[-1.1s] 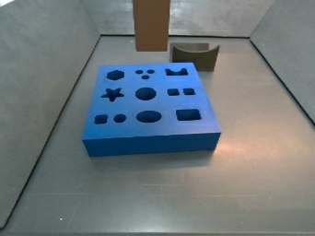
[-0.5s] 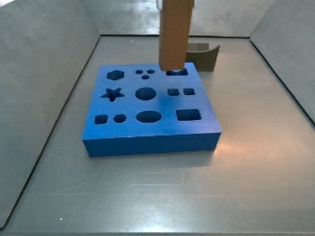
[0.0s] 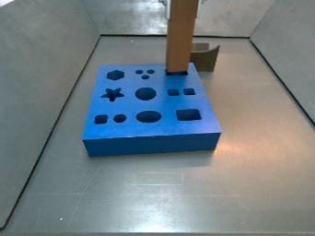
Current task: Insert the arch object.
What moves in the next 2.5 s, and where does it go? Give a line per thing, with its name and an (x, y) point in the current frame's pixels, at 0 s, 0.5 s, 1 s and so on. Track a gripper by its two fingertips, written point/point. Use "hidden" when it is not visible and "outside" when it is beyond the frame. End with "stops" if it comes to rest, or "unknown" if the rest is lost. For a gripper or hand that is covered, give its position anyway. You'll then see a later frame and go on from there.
brown arch peg: (181, 32) (184, 34) (182, 39) (180, 44) (179, 49) (187, 58)
robot gripper: (168, 19)/(197, 18) (171, 22)/(201, 21) (169, 27)/(198, 27) (167, 32)/(196, 32) (167, 38)/(195, 39) (174, 48)/(202, 49)

